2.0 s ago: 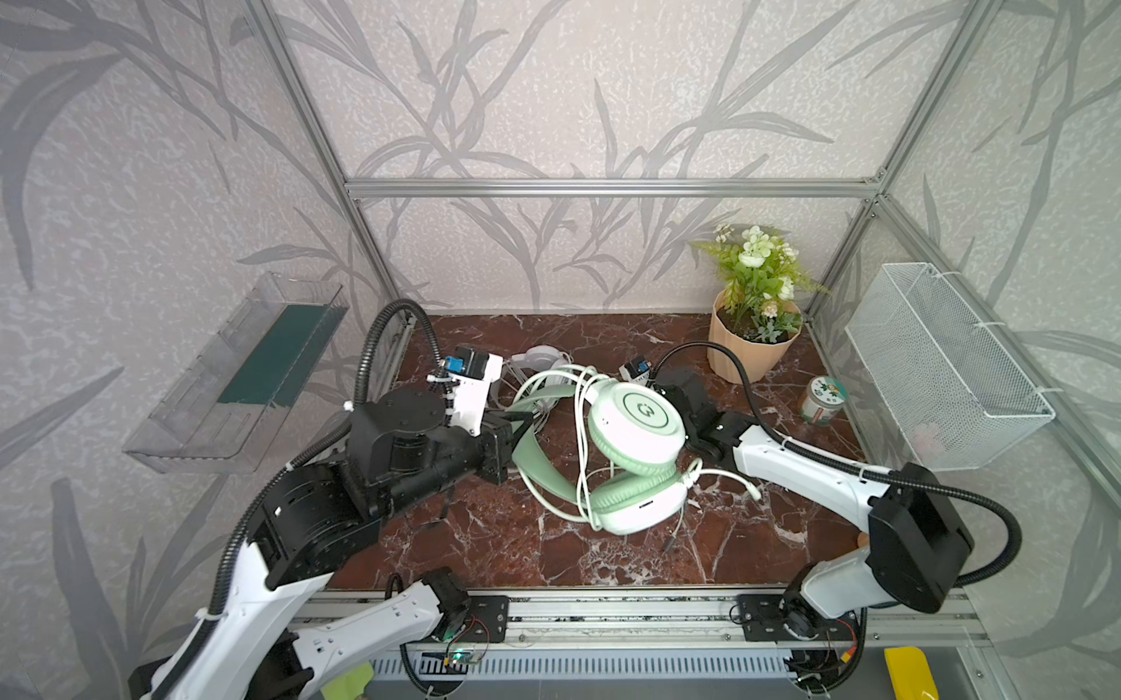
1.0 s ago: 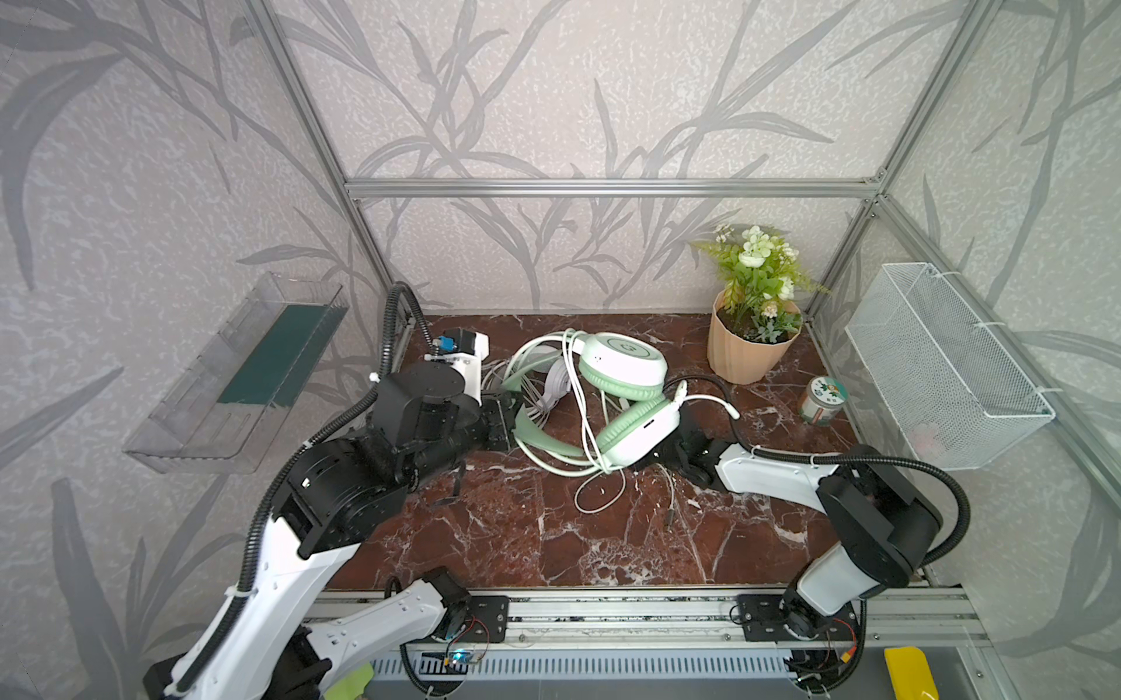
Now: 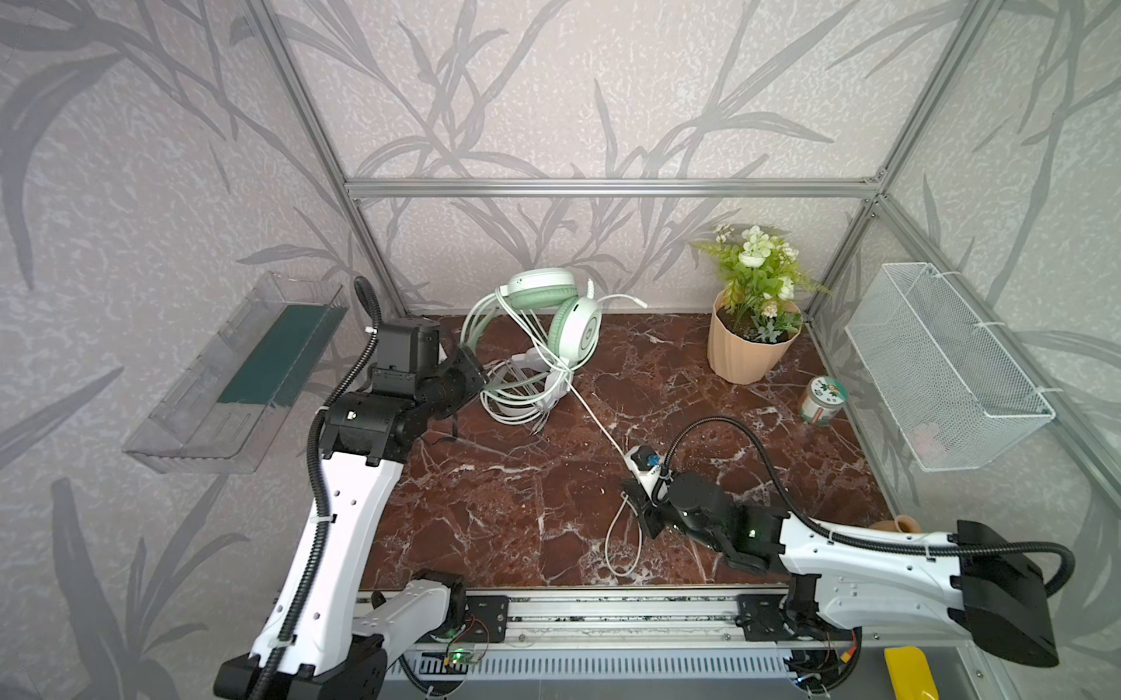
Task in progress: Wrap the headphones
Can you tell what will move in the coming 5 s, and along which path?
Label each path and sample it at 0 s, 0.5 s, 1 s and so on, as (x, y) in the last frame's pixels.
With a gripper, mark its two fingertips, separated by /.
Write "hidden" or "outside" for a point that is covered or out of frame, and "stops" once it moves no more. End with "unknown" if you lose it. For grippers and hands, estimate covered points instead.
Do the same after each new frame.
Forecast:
mint green headphones with cable: (540, 329) (541, 331) (552, 359) (578, 396) (583, 424) (584, 455) (600, 463) (607, 475) (614, 487) (612, 475) (602, 448)
left gripper: (475, 359)/(483, 371) (480, 360)/(489, 373) (497, 373)/(501, 387) (529, 400)/(529, 414) (536, 418)/(533, 432) (538, 436)/(535, 450) (549, 447)/(545, 461) (553, 453)/(550, 467) (558, 459)/(554, 474) (552, 453)/(550, 467) (542, 440)/(540, 452)
right gripper: (624, 488)/(627, 494) (632, 490)/(636, 495) (625, 504)/(627, 509) (625, 493)/(626, 498) (586, 476)/(588, 481) (554, 421)/(556, 426) (582, 388)/(586, 393) (615, 374)/(621, 389) (648, 361)/(657, 385) (700, 365)/(693, 389) (737, 393)/(711, 414)

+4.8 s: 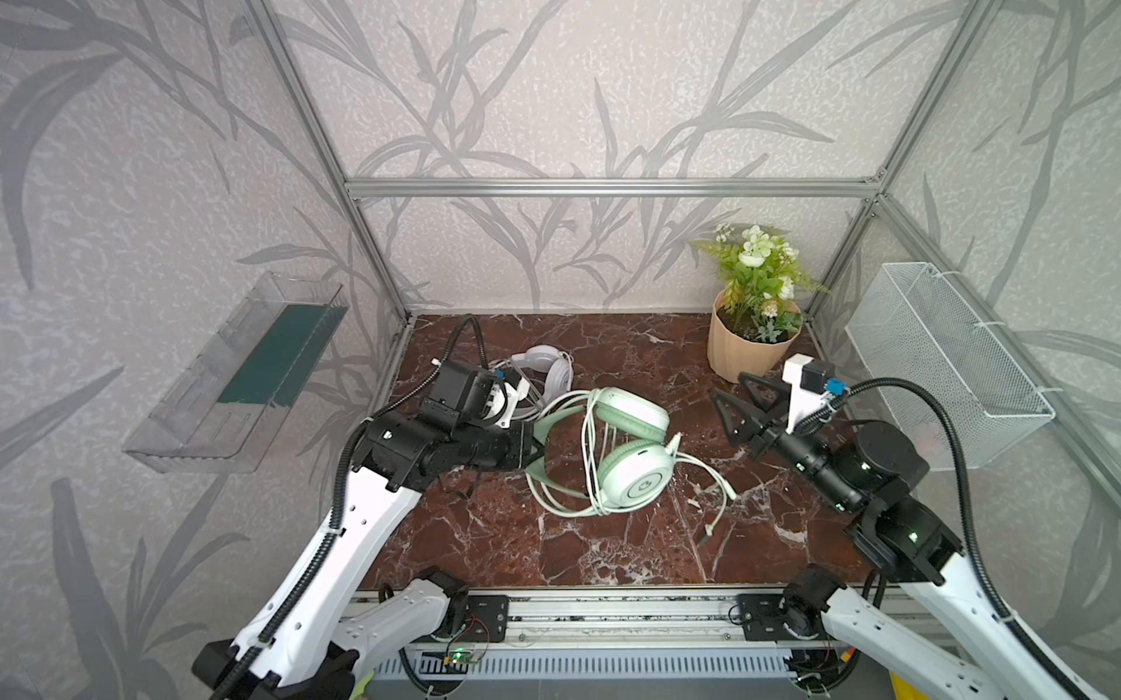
mint green headphones with cable: (604, 453) (600, 442) (595, 431) (589, 420) (586, 414) (584, 411) (582, 408) (586, 424) (595, 449) (596, 475) (598, 463)
left gripper: (543, 443)/(541, 455) (540, 436)/(538, 448) (536, 430)/(534, 442) (531, 424)/(529, 437) (528, 421)/(527, 433) (526, 420)/(525, 432) (524, 418)/(524, 430) (534, 428)/(533, 441) (543, 442)/(541, 454) stops
right gripper: (739, 378)/(713, 395) (734, 410)/(709, 436) (718, 422)/(694, 445) (698, 428)/(675, 443) (683, 435)/(664, 446) (679, 456)/(667, 464) (674, 476)/(671, 481) (717, 397)/(712, 402) (750, 309)/(745, 313) (731, 302)/(726, 307) (711, 339)/(701, 347)

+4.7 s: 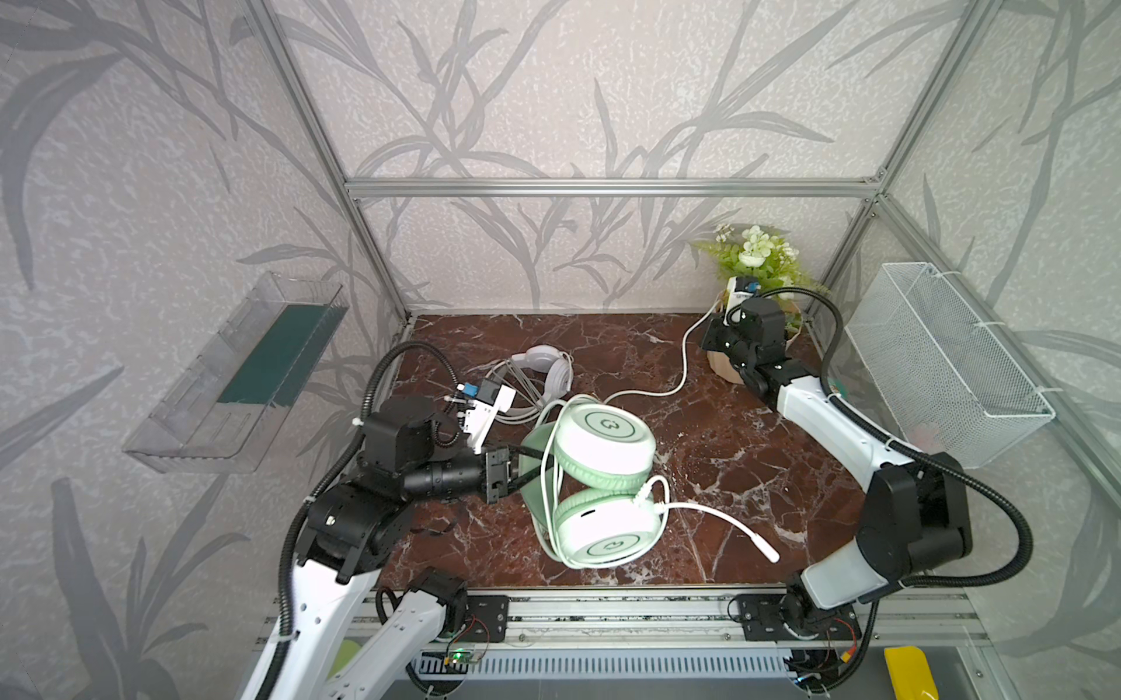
mint green headphones with cable: (595, 485) (600, 448) (605, 412) (607, 407) (608, 411) (604, 413) (604, 413) (603, 413) (598, 418) (593, 423) (589, 450)
left gripper: (543, 453)/(540, 471) (548, 437)/(546, 452) (553, 421)/(552, 433) (553, 423)/(553, 433) (552, 429)/(552, 439) (548, 430)/(548, 441) (546, 430)/(546, 441) (546, 430)/(546, 441) (540, 430)/(540, 440) (534, 430)/(534, 441) (529, 448)/(527, 460)
right gripper: (718, 308)/(713, 313) (706, 360)/(693, 370) (694, 413)/(673, 426) (651, 431)/(633, 444) (599, 441)/(587, 453) (569, 432)/(560, 444) (599, 443)/(589, 455) (564, 437)/(555, 448) (596, 451)/(589, 460) (628, 457)/(622, 463) (662, 348)/(657, 352)

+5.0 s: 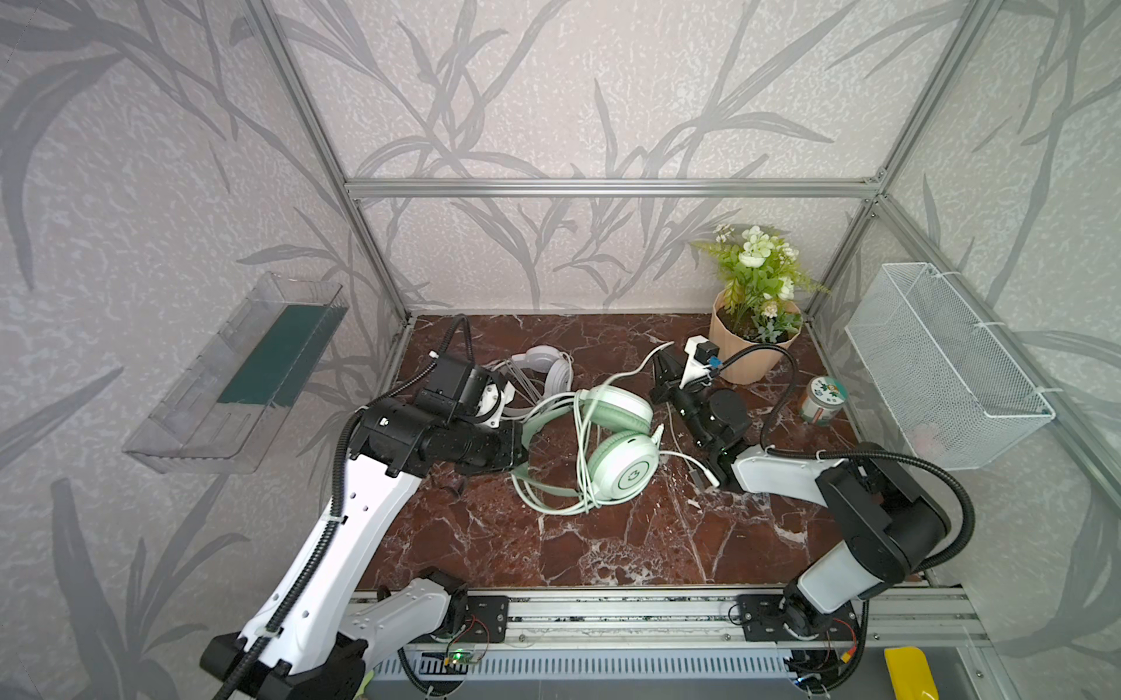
mint green headphones with cable: (589, 450) (582, 457) (575, 465) (572, 464) (573, 451) (575, 437) (605, 494) (620, 521) (619, 497) (613, 450) (608, 402)
left gripper: (529, 448)/(527, 460) (523, 451)/(521, 464) (517, 453)/(515, 467) (515, 452)/(513, 466) (519, 444)/(517, 458) (524, 436)/(520, 450) (555, 475)/(549, 489) (573, 492)/(565, 508) (564, 472)/(557, 490) (544, 436)/(539, 456) (524, 401)/(522, 422)
right gripper: (662, 348)/(657, 352) (643, 326)/(638, 330) (624, 304)/(619, 309) (603, 316)/(598, 321) (577, 379)/(573, 385) (552, 443)/(548, 448) (538, 315)/(533, 322) (584, 259)/(581, 266) (619, 281)/(617, 288) (620, 322)/(618, 329) (622, 364)/(618, 371)

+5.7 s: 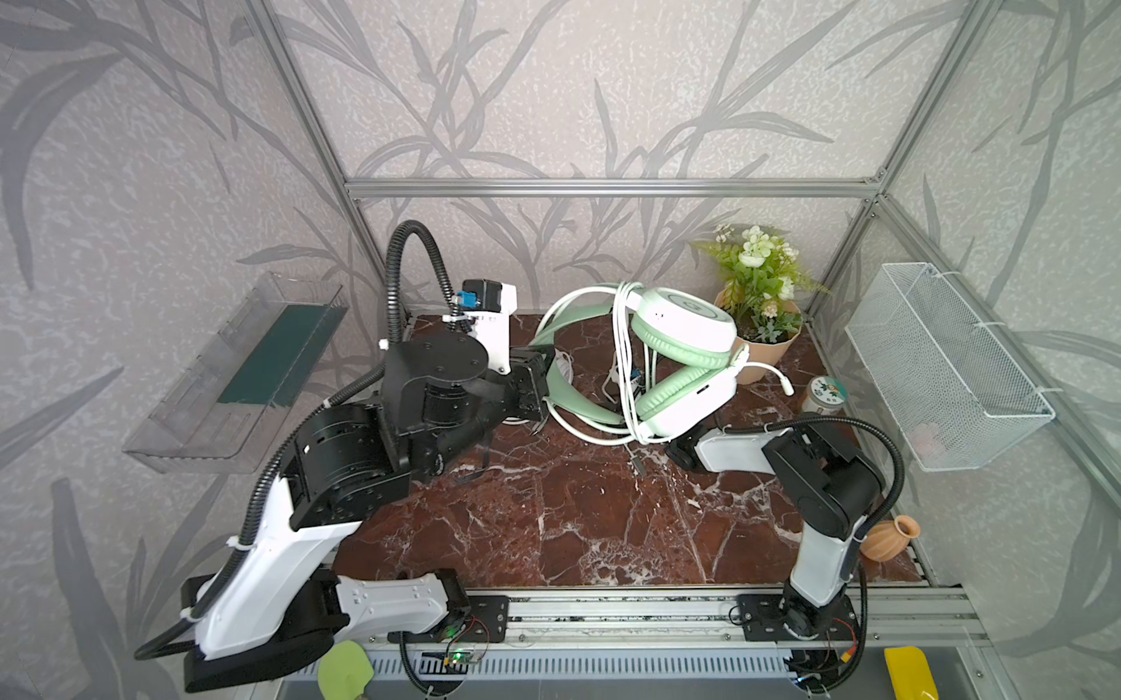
mint green headphones with cable: (638, 364) (639, 362) (639, 364) (598, 338) (557, 311) (555, 317) (553, 325) (569, 349) (601, 409) (617, 464) (614, 467)
left gripper: (554, 353)/(546, 374) (557, 350)/(550, 371) (557, 353)/(550, 374) (531, 339)/(529, 357) (504, 325)/(508, 339) (507, 327)/(509, 341) (507, 330)/(509, 344) (527, 346)/(527, 360) (564, 392)/(559, 406) (576, 441)/(568, 456) (555, 453)/(551, 469)
right gripper: (622, 402)/(618, 409) (615, 437)/(611, 444) (615, 437)/(611, 444) (612, 481)/(609, 487) (609, 525)/(606, 530) (645, 529)/(642, 534) (675, 527)/(672, 532) (675, 518)/(672, 523) (654, 444)/(651, 450) (647, 342)/(644, 348) (655, 308)/(651, 313)

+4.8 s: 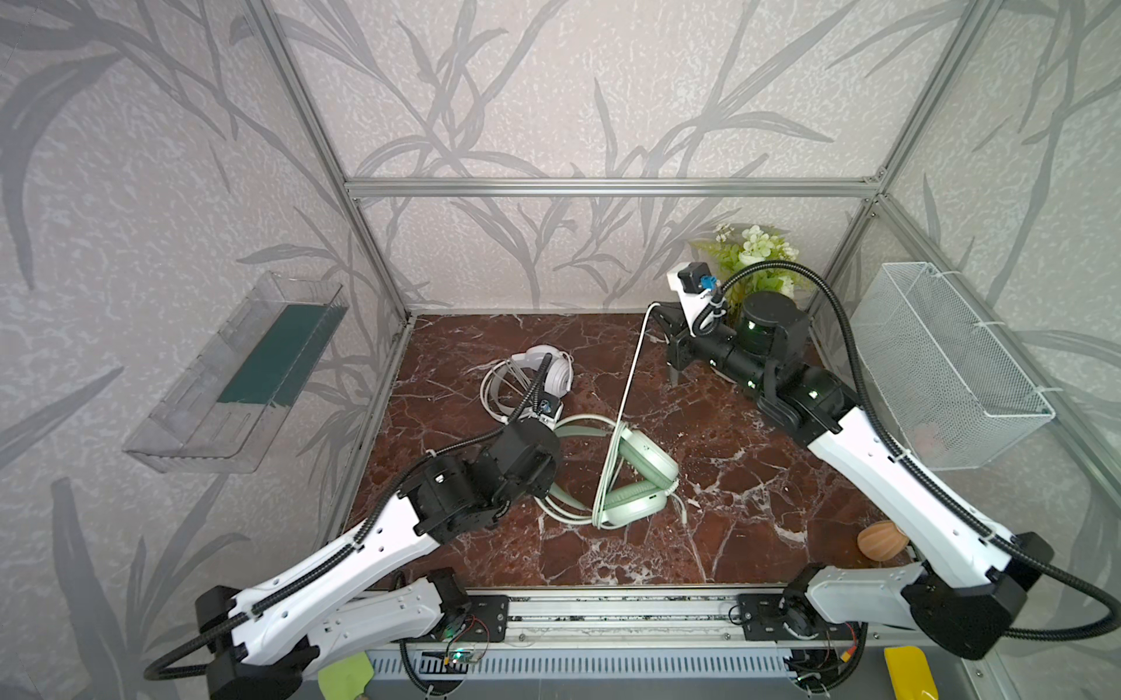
mint green headphones with cable: (611, 473) (618, 459) (604, 395) (604, 364) (597, 364) (592, 369) (564, 332) (573, 315) (596, 320) (608, 333) (617, 334)
left gripper: (559, 455)/(554, 471) (550, 450)/(546, 467) (540, 394)/(538, 411) (538, 371)/(541, 387) (536, 378)/(540, 393) (532, 385)/(536, 399) (517, 369)/(524, 381) (520, 353)/(527, 367) (534, 350)/(539, 364) (543, 361)/(548, 373) (550, 364)/(554, 376)
right gripper: (657, 304)/(653, 310) (652, 313)/(648, 318) (649, 391)/(645, 397) (646, 406)/(643, 413) (632, 415)/(628, 420) (622, 423)/(618, 429) (617, 439)/(611, 452) (631, 443)/(618, 469) (602, 437)/(584, 464) (555, 415)/(536, 441) (543, 392)/(527, 408)

